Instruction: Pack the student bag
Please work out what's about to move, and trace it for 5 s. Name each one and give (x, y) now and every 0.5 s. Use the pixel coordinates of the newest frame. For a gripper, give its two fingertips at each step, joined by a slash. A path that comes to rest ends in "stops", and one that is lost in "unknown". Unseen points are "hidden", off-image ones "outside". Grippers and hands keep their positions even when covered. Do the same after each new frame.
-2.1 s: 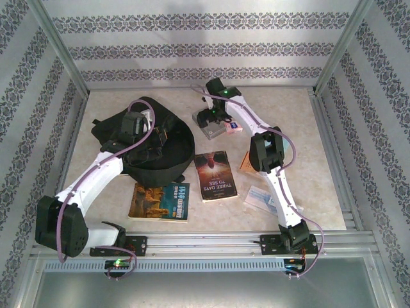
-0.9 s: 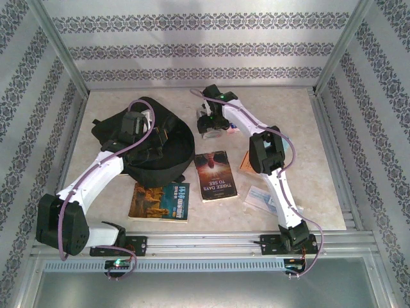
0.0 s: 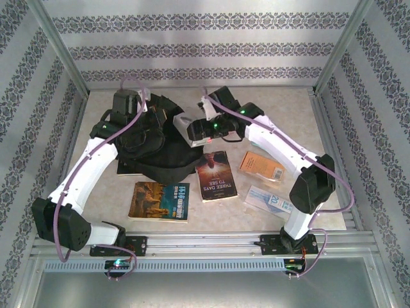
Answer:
grey pencil case: (192, 130) (182, 131) (171, 142) (161, 152) hidden hidden hidden hidden hidden (164, 156) (167, 152)
black book: (146, 158) (148, 158) (152, 158) (154, 158) stops
robot's left gripper: (163, 115)/(164, 115) (169, 110)/(169, 109) (168, 105)/(169, 105) (160, 112)/(161, 111) (167, 126)/(168, 126) (171, 132)/(172, 132) (174, 132)/(174, 132) (174, 132)/(174, 132) (174, 132)/(174, 132) (169, 119)/(169, 119) (165, 107)/(166, 107)
robot's right gripper: (191, 135)/(207, 132) (183, 139)/(197, 133) (161, 132)/(180, 126) (179, 124)/(199, 117) (211, 115)/(232, 117) (223, 117)/(243, 119) (223, 128)/(241, 128) (225, 131)/(243, 129) (226, 131)/(241, 130) (213, 112)/(231, 111) (182, 136)/(199, 131)

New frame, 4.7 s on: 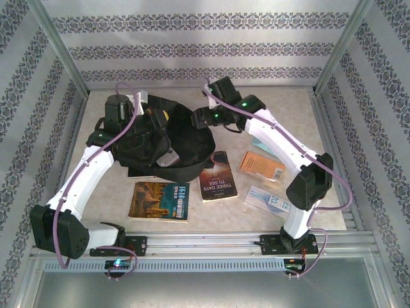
black backpack: (158, 139) (157, 134) (160, 135) (151, 133) (144, 139) (142, 145) stops
grey pencil case: (164, 156) (168, 150) (166, 147) (165, 146) (157, 151) (156, 160) hidden hidden hidden hidden hidden
robot's left gripper: (167, 116)/(167, 116) (166, 104)/(166, 103) (168, 96)/(168, 95) (155, 97)/(155, 97) (144, 105)/(145, 104) (157, 122)/(157, 121) (169, 133)/(169, 133) (169, 134)/(170, 134) (169, 135)/(171, 134) (168, 137)/(174, 134) (163, 132)/(173, 128)
robot's right gripper: (197, 120)/(215, 116) (180, 135)/(197, 130) (158, 128)/(179, 127) (167, 130)/(186, 127) (207, 124)/(228, 124) (254, 143)/(275, 152) (270, 156)/(287, 170) (279, 178)/(293, 196) (250, 183)/(269, 195) (239, 185)/(260, 193) (208, 161)/(228, 168)

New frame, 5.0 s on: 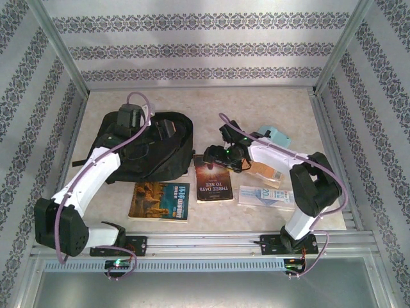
white and blue ruler pack: (268, 198) (267, 197) (266, 197) (263, 194) (257, 188) (251, 182) (251, 182) (252, 180) (246, 170) (232, 154) (213, 140)
orange box: (262, 171) (262, 170) (261, 168) (259, 165) (254, 158) (249, 153) stops
Three Days to See book: (213, 178) (213, 178) (213, 178) (211, 177) (209, 174) (206, 171) stops
robot's left gripper: (163, 132)/(173, 128) (213, 155)/(223, 157) (240, 185)/(245, 187) (237, 188)/(242, 190) (230, 182)/(234, 183) (230, 179)/(237, 181) (231, 179)/(237, 180) (231, 179)/(236, 180) (232, 179)/(238, 180) (218, 154)/(229, 154) (206, 147)/(214, 143)
robot's right gripper: (208, 161)/(227, 168) (273, 174)/(291, 189) (275, 183)/(291, 201) (270, 182)/(285, 199) (254, 164)/(269, 179) (257, 164)/(269, 179) (261, 180)/(270, 197) (260, 174)/(264, 185) (264, 176)/(264, 176) (262, 159)/(262, 159) (224, 131)/(224, 131)

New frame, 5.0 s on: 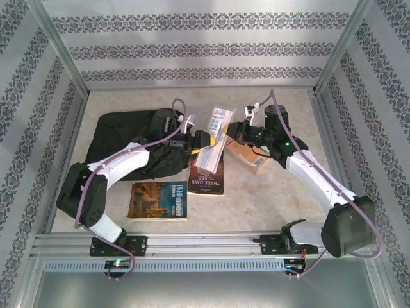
black backpack: (136, 145) (136, 145) (136, 145) (137, 145) (137, 145) (138, 145) (138, 145) (141, 148) (144, 151) (144, 154) (142, 155)
white and blue ruler pack: (214, 141) (208, 136) (209, 133) (210, 133) (216, 134) (221, 142) (221, 150) (208, 144) (196, 138) (177, 133) (170, 136)
robot's left gripper: (206, 147)/(214, 142) (210, 134)/(211, 132) (211, 130)/(211, 129) (210, 130)/(210, 129) (207, 133)/(207, 128) (176, 125)/(188, 122) (168, 143)/(182, 142) (176, 140)/(177, 140) (166, 128)/(166, 128) (159, 143)/(171, 143) (146, 126)/(163, 123)
robot's right gripper: (223, 131)/(223, 131) (217, 127)/(217, 127) (219, 123)/(219, 124) (210, 129)/(211, 131) (213, 131)/(213, 131) (226, 140)/(226, 140) (225, 146)/(226, 146) (223, 149)/(223, 149) (205, 132)/(205, 132) (178, 126)/(179, 127) (173, 131)/(174, 131)

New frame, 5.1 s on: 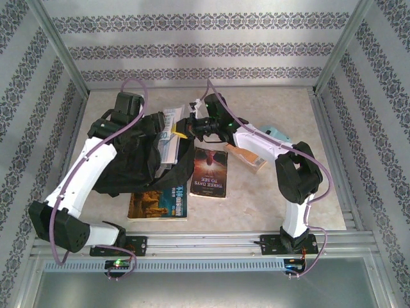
black backpack: (142, 155) (142, 155) (135, 146) (148, 146) (161, 146) (163, 142) (162, 138) (155, 137) (145, 137) (146, 138) (152, 142)
grey pencil case: (160, 170) (160, 170) (154, 156) (160, 158) (166, 160) (171, 158) (176, 154) (173, 151) (165, 150) (165, 150) hidden
white and blue ruler pack: (170, 137) (168, 139) (188, 117) (193, 126) (198, 135) (193, 139) hidden hidden hidden hidden hidden
robot's left gripper: (143, 125)/(160, 122) (157, 129)/(159, 128) (135, 104)/(136, 103) (151, 96)/(152, 96) (170, 114)/(171, 114) (174, 108)/(175, 107) (177, 105)/(178, 104) (173, 98)/(174, 98) (153, 99)/(154, 98) (148, 99)/(149, 99) (168, 124)/(173, 123)
robot's right gripper: (173, 132)/(173, 132) (171, 134)/(171, 134) (195, 109)/(195, 109) (212, 102)/(212, 102) (202, 129)/(203, 129) (199, 137)/(200, 137) (180, 130)/(181, 130) (160, 128)/(170, 137) (181, 125)/(192, 128) (241, 122)/(254, 128) (273, 108)/(288, 118)

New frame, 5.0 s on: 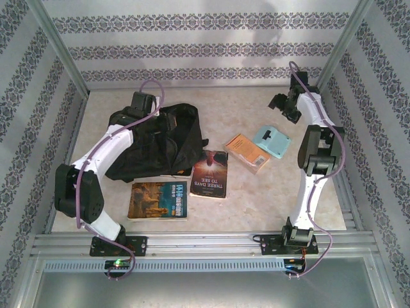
black backpack: (152, 142) (152, 142) (147, 142) (133, 142) stops
light blue calculator: (271, 141) (270, 142) (263, 155) (252, 161) (251, 161) (250, 161) (239, 159) (234, 157) (234, 156) (233, 155) (228, 153)
orange box: (248, 153) (247, 153) (239, 162) (225, 164) stops
Three Days to See book: (209, 173) (209, 173) (205, 174) (194, 174) stops
teal and orange book: (158, 201) (158, 201) (156, 202) (146, 204) stops
black book: (167, 159) (167, 159) (162, 160) (150, 160) stops
robot's left gripper: (168, 125)/(174, 123) (165, 122)/(178, 118) (193, 134)/(206, 134) (200, 152)/(212, 151) (209, 161)/(219, 160) (211, 161)/(218, 161) (209, 163)/(216, 163) (198, 152)/(206, 152) (212, 152)/(218, 150) (217, 152)/(222, 151) (213, 152)/(221, 150)
robot's right gripper: (273, 108)/(288, 118) (264, 121)/(277, 132) (263, 137)/(276, 150) (254, 143)/(266, 155) (253, 151)/(267, 162) (247, 142)/(260, 151) (227, 150)/(239, 157) (221, 144)/(235, 151) (242, 143)/(253, 155) (235, 144)/(241, 152) (238, 146)/(240, 149)

